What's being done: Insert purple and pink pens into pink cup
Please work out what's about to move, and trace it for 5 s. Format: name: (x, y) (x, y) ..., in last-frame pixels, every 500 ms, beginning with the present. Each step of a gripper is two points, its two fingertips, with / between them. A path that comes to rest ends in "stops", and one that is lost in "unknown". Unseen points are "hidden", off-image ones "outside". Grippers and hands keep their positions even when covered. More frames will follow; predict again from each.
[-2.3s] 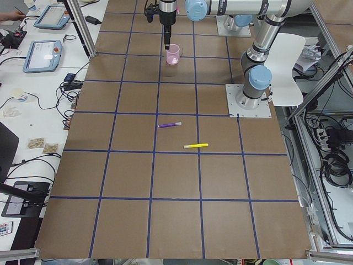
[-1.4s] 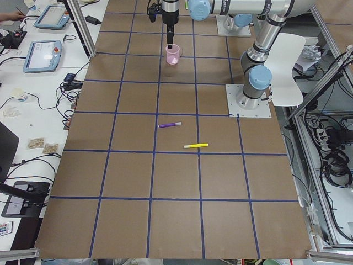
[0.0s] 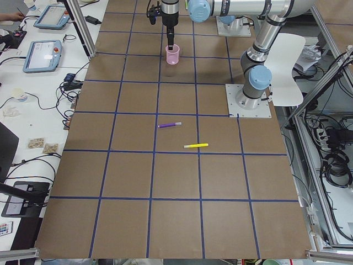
pink pen: hidden hidden hidden hidden (177, 9) (177, 9) (177, 9) (177, 6) (176, 3) (174, 2) (172, 1)
left gripper: (170, 50)/(170, 47) (169, 57)/(170, 54) (168, 64)/(169, 60) (166, 80)/(168, 77) (164, 99)/(167, 96) (163, 113)/(165, 109) (162, 126)/(164, 123) (161, 131)/(162, 126) stops

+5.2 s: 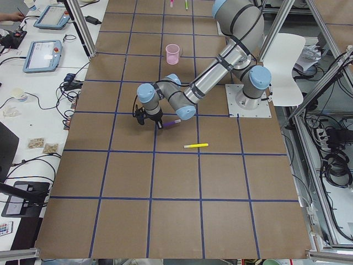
purple pen: (169, 123) (163, 116) (157, 109) (156, 107) (156, 107) (156, 106) (156, 89) (157, 67) (157, 45) (161, 43) (166, 45)
pink pen: (172, 1) (171, 14) (170, 27) (170, 35) (172, 43) (173, 50) stops
left gripper: (160, 129)/(161, 126) (154, 121)/(154, 118) (147, 112)/(148, 110) (146, 111)/(147, 108) (145, 110)/(147, 107) (145, 109)/(146, 107) (146, 91)/(147, 88) (147, 68)/(149, 66) (149, 45)/(150, 43) (152, 42)/(154, 40) (157, 44)/(158, 42)
right gripper: outside outside (169, 25)/(172, 25) (167, 27)/(173, 28) (164, 29)/(173, 31) (161, 32)/(174, 35) outside outside outside outside outside

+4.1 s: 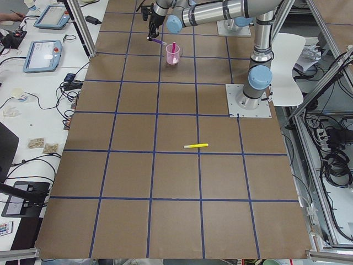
purple pen: (157, 41) (162, 44) (166, 46) (169, 47) (170, 48) (171, 49) (172, 51) stops
left gripper: (149, 40)/(151, 38) (153, 42)/(155, 40) (157, 44)/(159, 42) (160, 45)/(161, 43) (162, 47)/(163, 44) (160, 50)/(161, 46) (156, 53)/(157, 49) (152, 56)/(153, 53) (156, 55)/(157, 51) (161, 53)/(161, 50) (163, 52)/(164, 49)

